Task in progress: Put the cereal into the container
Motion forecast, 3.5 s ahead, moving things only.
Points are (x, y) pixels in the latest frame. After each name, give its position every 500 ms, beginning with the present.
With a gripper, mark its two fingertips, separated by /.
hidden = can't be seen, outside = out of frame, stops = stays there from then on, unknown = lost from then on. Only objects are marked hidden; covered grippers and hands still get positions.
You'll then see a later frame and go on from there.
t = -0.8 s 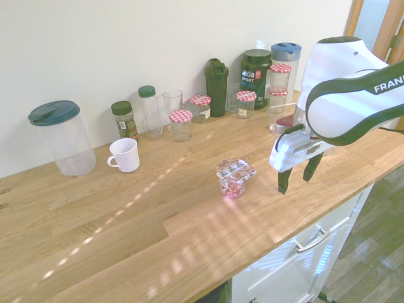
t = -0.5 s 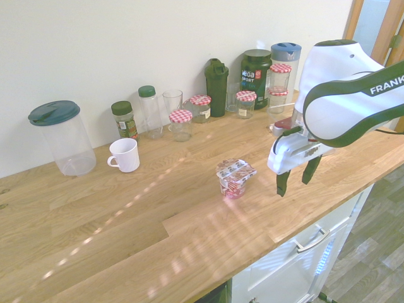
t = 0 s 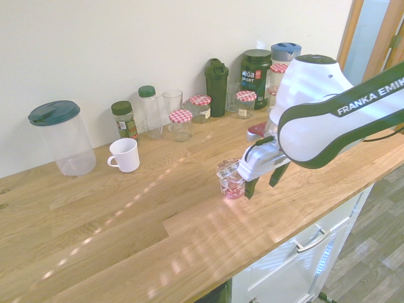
small pink cereal cup: (235, 179) (231, 176) (228, 173) (246, 149) (268, 121) (293, 102) (308, 116) (306, 124)
Franka robot gripper: (249, 198)/(272, 186) (232, 191)/(255, 179) (214, 185)/(239, 172) (231, 159)/(256, 147) (253, 130)/(278, 119) (278, 109)/(303, 100) (295, 123)/(318, 116) (292, 130)/(315, 124)

